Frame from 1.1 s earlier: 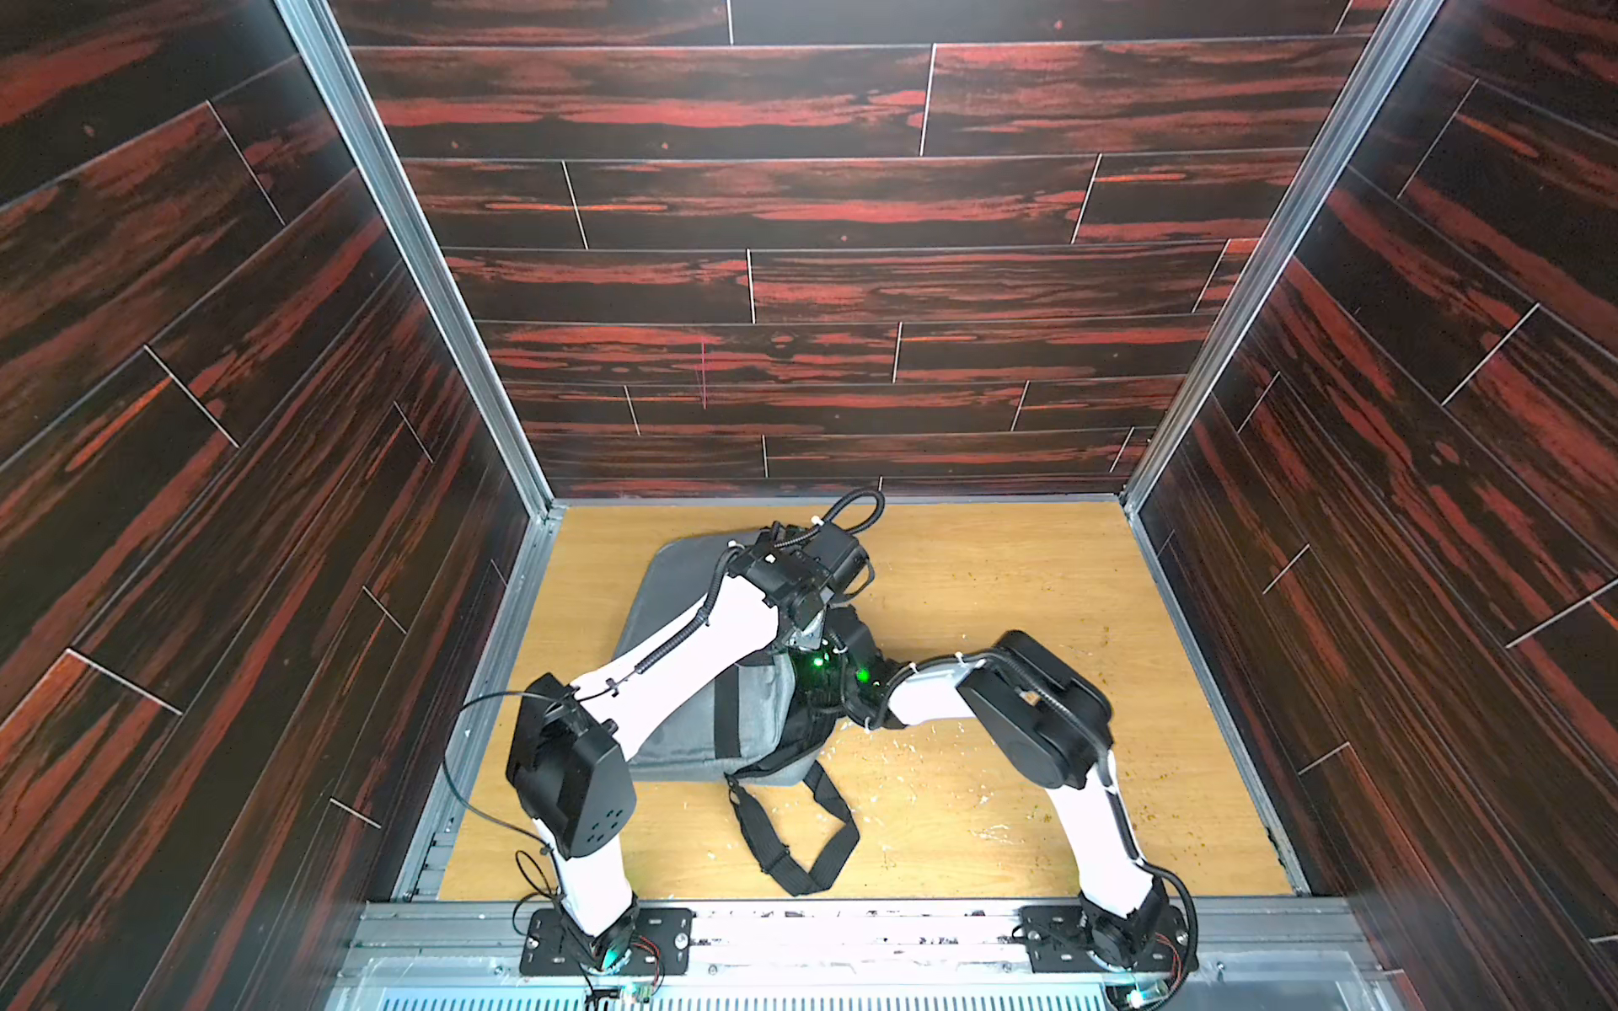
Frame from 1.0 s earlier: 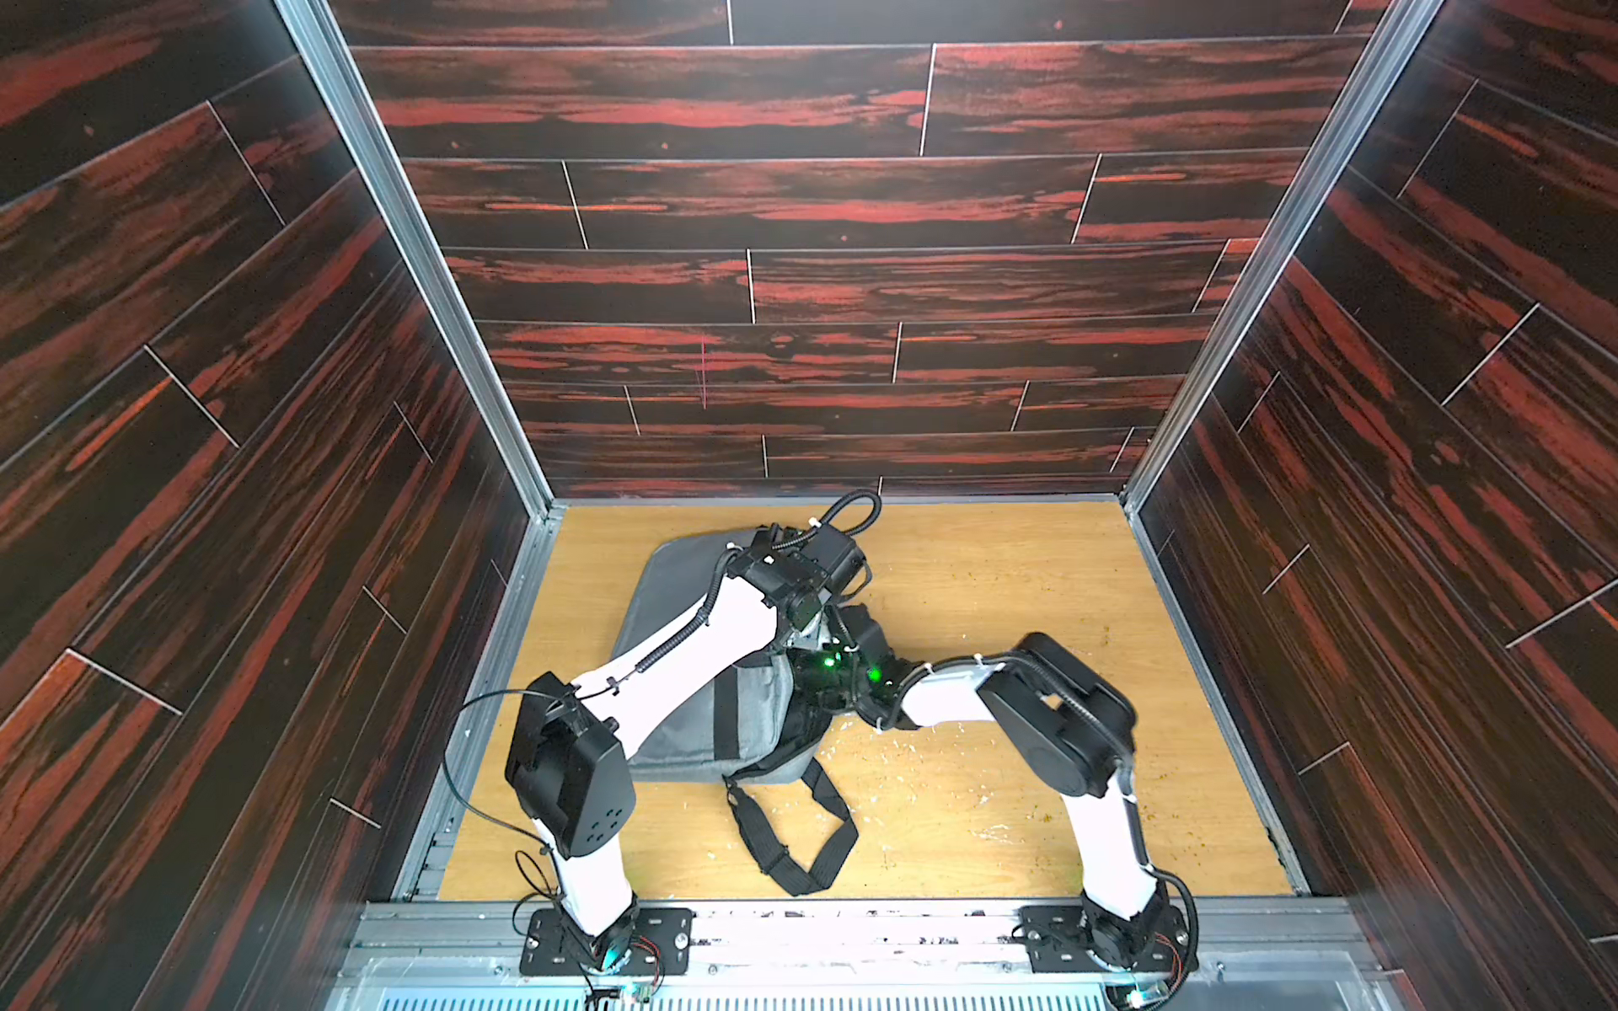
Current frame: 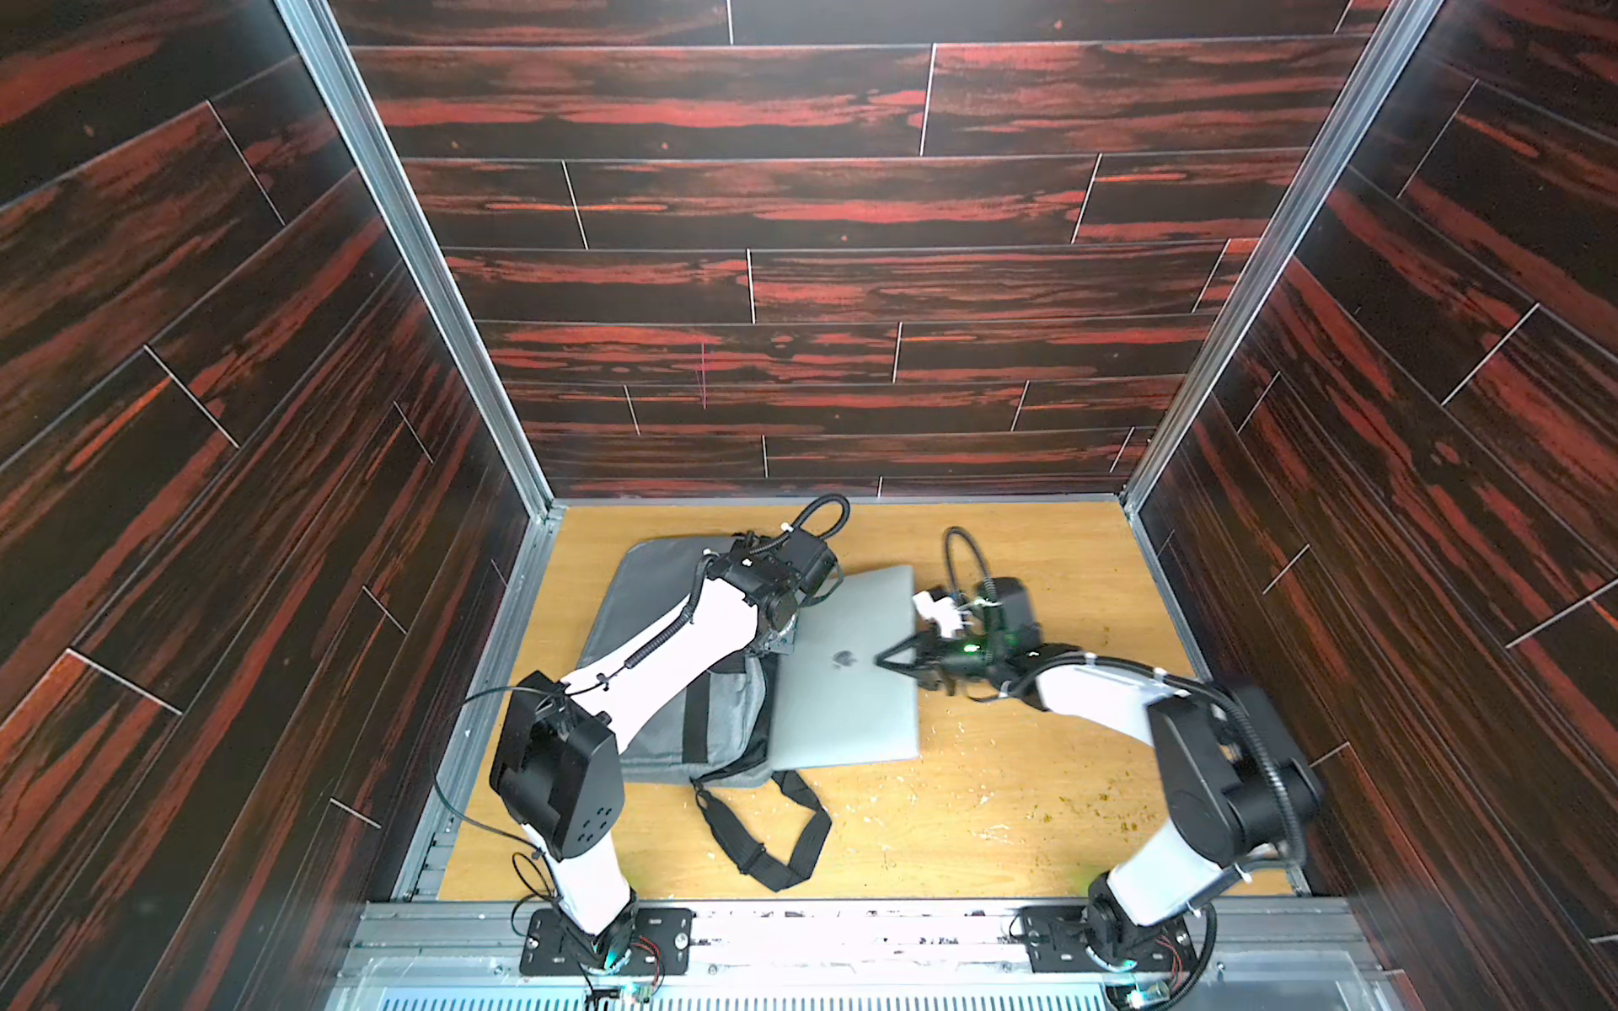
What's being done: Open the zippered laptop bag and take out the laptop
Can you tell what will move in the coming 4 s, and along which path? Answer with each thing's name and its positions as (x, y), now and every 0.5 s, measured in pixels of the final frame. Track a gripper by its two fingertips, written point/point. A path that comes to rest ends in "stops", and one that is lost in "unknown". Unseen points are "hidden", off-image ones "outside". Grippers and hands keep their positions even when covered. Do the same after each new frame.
silver laptop: (844, 667) (877, 670) (901, 672) stops
robot's left gripper: (745, 631)/(748, 632) (747, 636)/(749, 637) (756, 649)/(763, 650) (747, 653)/(787, 658) (752, 645)/(802, 650) (751, 643)/(805, 650) (731, 631)/(792, 639) (625, 616)/(692, 623) (560, 669)/(624, 649)
robot's right gripper: (877, 660)/(880, 664) (942, 654)/(944, 658) (931, 663)/(933, 667) (924, 663)/(926, 666) (922, 670)/(926, 678) (925, 667)/(931, 679) (962, 658)/(976, 672) (1015, 583)/(1051, 586) (1049, 637)/(1098, 647)

